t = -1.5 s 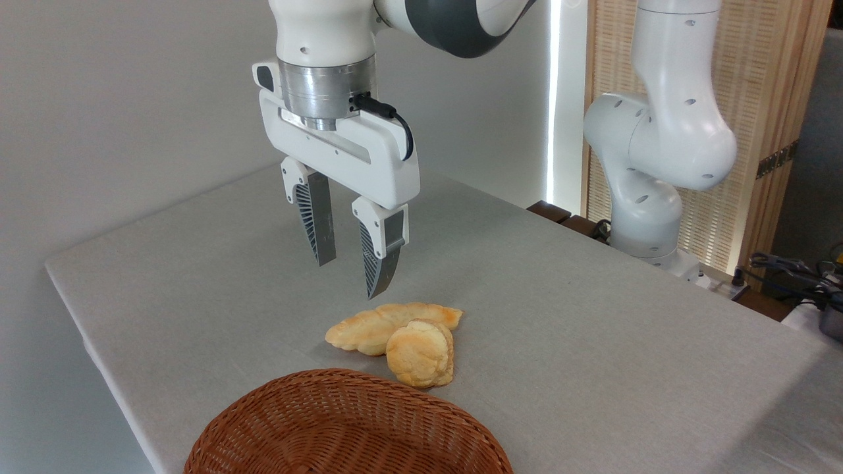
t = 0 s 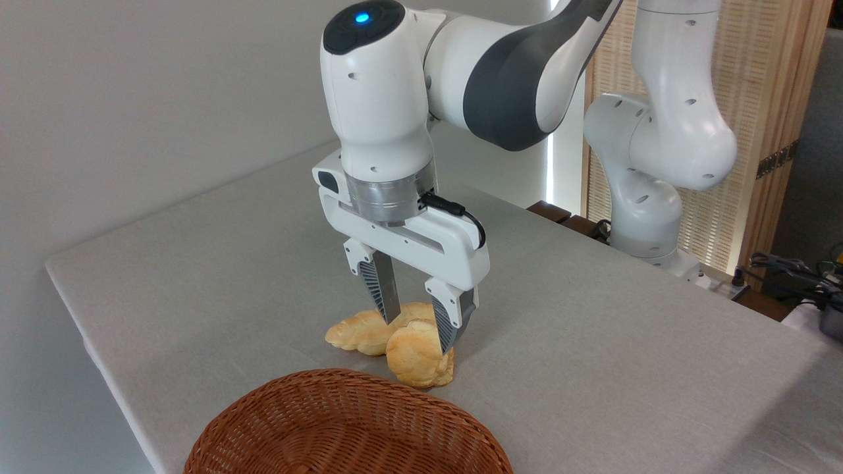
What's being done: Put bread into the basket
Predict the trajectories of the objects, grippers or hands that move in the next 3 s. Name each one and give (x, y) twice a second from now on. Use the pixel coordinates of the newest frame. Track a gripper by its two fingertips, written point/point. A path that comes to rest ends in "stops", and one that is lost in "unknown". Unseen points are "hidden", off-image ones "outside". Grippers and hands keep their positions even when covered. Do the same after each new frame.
round bread roll: (420, 354) (419, 357) (418, 358) (411, 346) (394, 316) (349, 333) hidden
robot gripper: (393, 321)/(447, 353) (396, 336)/(448, 367) (396, 338)/(445, 367) (391, 327)/(435, 354) (378, 299)/(412, 322) (336, 314)/(367, 336) (301, 329)/(348, 361)

